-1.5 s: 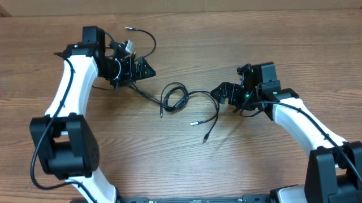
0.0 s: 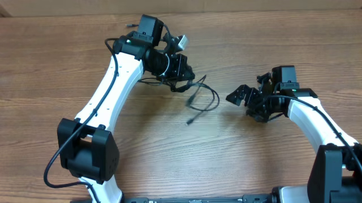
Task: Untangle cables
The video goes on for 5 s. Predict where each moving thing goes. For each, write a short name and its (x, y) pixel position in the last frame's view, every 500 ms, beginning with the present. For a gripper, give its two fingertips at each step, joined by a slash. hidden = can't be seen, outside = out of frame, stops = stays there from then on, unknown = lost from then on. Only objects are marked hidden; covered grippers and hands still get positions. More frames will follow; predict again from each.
tangled black cables: (171, 82) (168, 86) (165, 90) (165, 90) (165, 90) (165, 90) (165, 90) (166, 90) (167, 91) stops
robot's left gripper: (191, 77)/(191, 77) (180, 92)/(180, 92) (173, 95)/(181, 95) (173, 102)/(175, 103) (167, 101)/(171, 104) (169, 102)/(175, 107) (172, 104)/(175, 106) (172, 105)/(172, 105) (174, 107)/(174, 107) (178, 107)/(178, 108) (177, 104)/(180, 108)
robot's right gripper: (229, 104)/(248, 114) (224, 111)/(245, 120) (216, 110)/(236, 116) (209, 102)/(209, 102) (203, 94)/(204, 94) (195, 97)/(199, 99) (191, 96)/(198, 100) (187, 97)/(200, 104) (185, 101)/(192, 108) (190, 108)/(200, 116) (192, 96)/(209, 99)

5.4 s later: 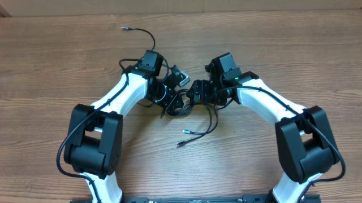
tangled black cables: (167, 94) (167, 94) (167, 93) (164, 92) (159, 91) (155, 90) (151, 89) (148, 89) (151, 89) (167, 89) (173, 87)
robot's left gripper: (178, 101)/(182, 105) (176, 106)/(182, 110) (176, 104)/(176, 104) (177, 107)/(177, 107) (143, 87)/(143, 87) (132, 85)/(132, 85) (132, 84)/(132, 84) (132, 84)/(132, 84) (132, 84)/(132, 84) (129, 85)/(129, 85) (128, 85)/(128, 85)
robot's right gripper: (190, 100)/(208, 102) (192, 100)/(210, 104) (190, 99)/(209, 104) (184, 102)/(201, 105) (191, 106)/(200, 108) (203, 106)/(213, 109) (177, 102)/(189, 109) (163, 108)/(170, 112) (166, 111)/(167, 111) (220, 110)/(220, 110) (247, 102)/(247, 102)

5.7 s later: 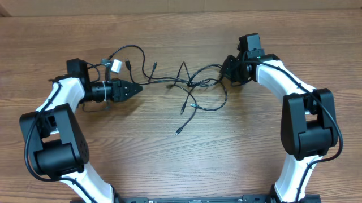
tangled black cables: (181, 83) (183, 84) (183, 84) (183, 84) (183, 84) (183, 84) (180, 84) (177, 84) (174, 84) (171, 85) (169, 86)
robot's left gripper: (139, 88)/(142, 88) (149, 87)/(160, 91) (148, 87)/(159, 90) (147, 86)/(159, 89) (180, 92)/(180, 92) (187, 91)/(203, 90) (171, 97)/(177, 97) (147, 101)/(154, 101) (131, 99)/(139, 100) (114, 103)/(121, 103) (124, 94)/(146, 92)
robot's right gripper: (222, 75)/(222, 75) (218, 67)/(237, 78) (229, 55)/(250, 67) stops

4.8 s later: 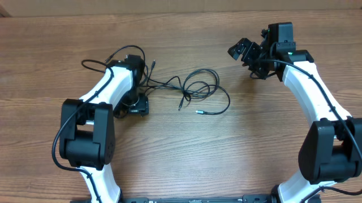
tangled black cables: (169, 86) (169, 86) (169, 86) (169, 86) (161, 91) (156, 94) (156, 94) (157, 94) (158, 94) (157, 94) (155, 95)
robot's left gripper: (120, 116)/(140, 115) (166, 71)/(166, 71) (176, 91)/(193, 92) (180, 89)/(191, 90) (164, 103)/(168, 103) (143, 117)/(143, 117) (167, 87)/(167, 87) (177, 104)/(188, 105) (183, 103)/(183, 103) (181, 100)/(181, 100) (174, 95)/(174, 95)

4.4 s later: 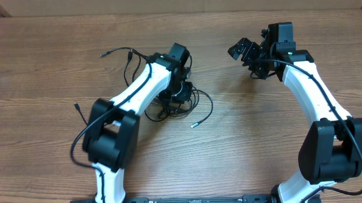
tangled black cables: (158, 94) (155, 95) (153, 96) (153, 99) (153, 102) (149, 99) (144, 100) (144, 101) (147, 103) (150, 105) (153, 106)
robot's left gripper: (182, 102)/(182, 102) (177, 97)/(177, 97) (167, 90)/(167, 90) (165, 89)/(165, 89) (155, 81)/(155, 81) (143, 67)/(143, 67) (109, 92)/(109, 92) (108, 97)/(108, 97) (101, 94)/(117, 87) (171, 105)/(175, 105) (191, 111)/(200, 112)
robot's right gripper: (229, 55)/(250, 67) (229, 55)/(249, 67) (211, 93)/(227, 102) (179, 91)/(195, 101) (190, 114)/(199, 118) (185, 124)/(196, 130) (196, 112)/(196, 112) (199, 98)/(217, 111) (199, 98)/(218, 111) (233, 100)/(244, 110) (236, 97)/(251, 110)

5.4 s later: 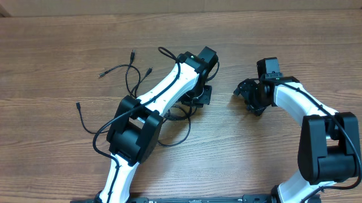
tangled black cables: (153, 106) (153, 106) (152, 104) (150, 101) (161, 108) (163, 105) (165, 101) (159, 107) (162, 110) (165, 112) (165, 112)
robot's left gripper: (195, 105)/(198, 106) (191, 112)/(192, 112) (192, 94)/(192, 94) (173, 85)/(173, 85) (185, 107)/(185, 107) (195, 121)/(203, 123) (200, 97)/(200, 97) (186, 103)/(186, 103) (161, 118)/(180, 124) (134, 121)/(149, 114) (132, 123)/(157, 110)
robot's right gripper: (237, 98)/(251, 110) (237, 98)/(251, 110) (214, 101)/(228, 112) (212, 101)/(224, 110) (220, 101)/(239, 110) stops

